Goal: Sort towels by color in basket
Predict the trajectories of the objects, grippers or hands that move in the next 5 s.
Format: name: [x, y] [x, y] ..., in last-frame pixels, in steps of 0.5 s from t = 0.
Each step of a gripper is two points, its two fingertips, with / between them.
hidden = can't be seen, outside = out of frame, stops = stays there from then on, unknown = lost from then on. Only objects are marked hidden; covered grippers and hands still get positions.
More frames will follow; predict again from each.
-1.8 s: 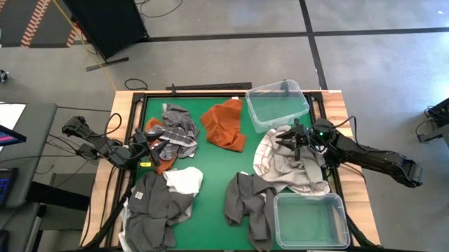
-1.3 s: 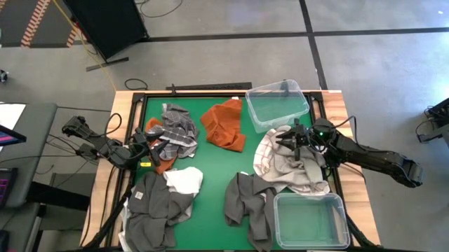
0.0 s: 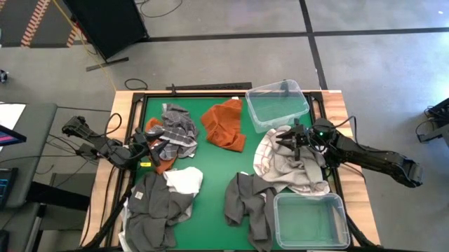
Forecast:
robot's right gripper: [275, 142]/[276, 137] [275, 142]/[276, 137] [275, 142]/[276, 137] [276, 139]/[276, 133] [276, 137]/[276, 131] [277, 141]/[276, 135] [284, 155]/[282, 148] [246, 162]/[243, 148] [210, 149]/[207, 137] [212, 140]/[211, 129] [221, 138]/[222, 128]

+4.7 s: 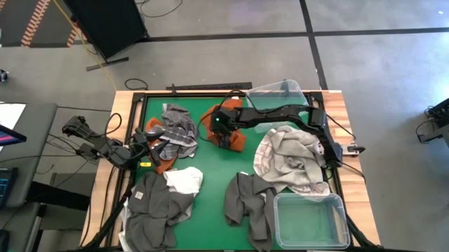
orange towel: [224, 125] [226, 124] [224, 124] [222, 125] [238, 111] [260, 93] [265, 99] [268, 107] stops
robot's right gripper: [216, 138]/[217, 127] [221, 138]/[222, 129] [222, 139]/[222, 138] [219, 129]/[219, 128] [236, 103]/[236, 102] [268, 78]/[269, 77] [277, 82]/[278, 82] [268, 101]/[268, 100] [264, 107]/[267, 102] [259, 108]/[263, 101] [249, 119]/[253, 111]

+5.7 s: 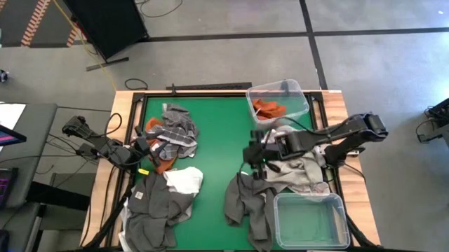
dark gray towel: [252, 206] [252, 206] [252, 206] [249, 203] [244, 196] [238, 188] [247, 146] [261, 96] [268, 78] [271, 82] [274, 85]
robot's right gripper: [244, 163]/[243, 153] [250, 197]/[247, 187] [251, 206]/[247, 193] [252, 209]/[249, 194] [249, 199]/[247, 191] [238, 181]/[237, 180] [233, 140]/[233, 139] [264, 83]/[265, 82] [281, 64]/[282, 63] [281, 66]/[282, 65] [281, 82]/[282, 81]

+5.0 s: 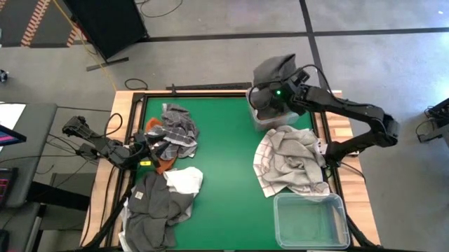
dark gray towel: [274, 85] [269, 98] [268, 103] [267, 103] [267, 105] stops
gray plaid towel: [175, 132] [175, 132] [175, 132] [175, 132] [175, 132] [175, 132] [176, 132] [178, 132] [185, 134] [195, 137] [201, 140]
orange towel: [159, 146] [159, 146] [159, 146] [159, 146] [159, 146] [159, 146] [159, 146] [161, 145] [167, 145] [173, 146] [174, 147]
robot's left gripper: [167, 135]/[171, 142] [167, 135]/[171, 142] [167, 135]/[171, 142] [167, 135]/[171, 142] [170, 140]/[172, 149] [173, 140]/[176, 149] [181, 139]/[185, 148] [184, 140]/[187, 150] [194, 145]/[194, 147] [201, 140]/[201, 140] [198, 132]/[198, 133]
robot's right gripper: [281, 82]/[282, 81] [274, 100]/[274, 100] [271, 106]/[272, 106] [270, 106]/[272, 106] [265, 112]/[272, 107] [263, 109]/[271, 103] [261, 112]/[268, 105] [258, 117]/[265, 109] [255, 120]/[260, 112] [252, 124]/[258, 115] [251, 125]/[256, 116]

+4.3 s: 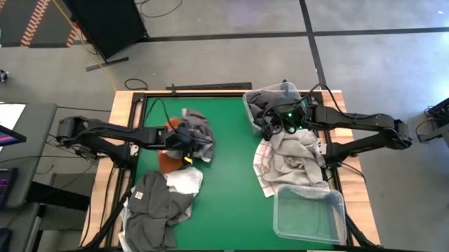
dark gray towel: [267, 107] [267, 107] [267, 107] [267, 107] [266, 107] [266, 106] [263, 108] [260, 111] stops
gray plaid towel: [192, 137] [199, 139] [206, 137] [212, 128] [216, 122] [221, 120] [224, 115] [225, 109] [237, 106] [251, 106] [253, 109]
clear plastic bin: [274, 108] [274, 108] [274, 108] [274, 108] [274, 108] [272, 107] [268, 110] [262, 113] stops
robot's left gripper: [201, 144]/[201, 144] [197, 133]/[197, 133] [203, 128]/[203, 129] [204, 121]/[204, 121] [204, 111]/[204, 111] [216, 110]/[216, 111] [217, 106]/[217, 106] [215, 98]/[215, 98] [228, 94]/[228, 94] [249, 98]/[249, 98] [254, 105]/[254, 106]
robot's right gripper: [253, 122]/[259, 113] [251, 126]/[256, 116] [251, 127]/[256, 118] [264, 129]/[269, 119] [270, 127]/[272, 116] [269, 124]/[269, 118] [256, 129]/[256, 125] [252, 131]/[253, 120] [261, 127]/[265, 115] [265, 129]/[271, 119] [266, 125]/[274, 115]

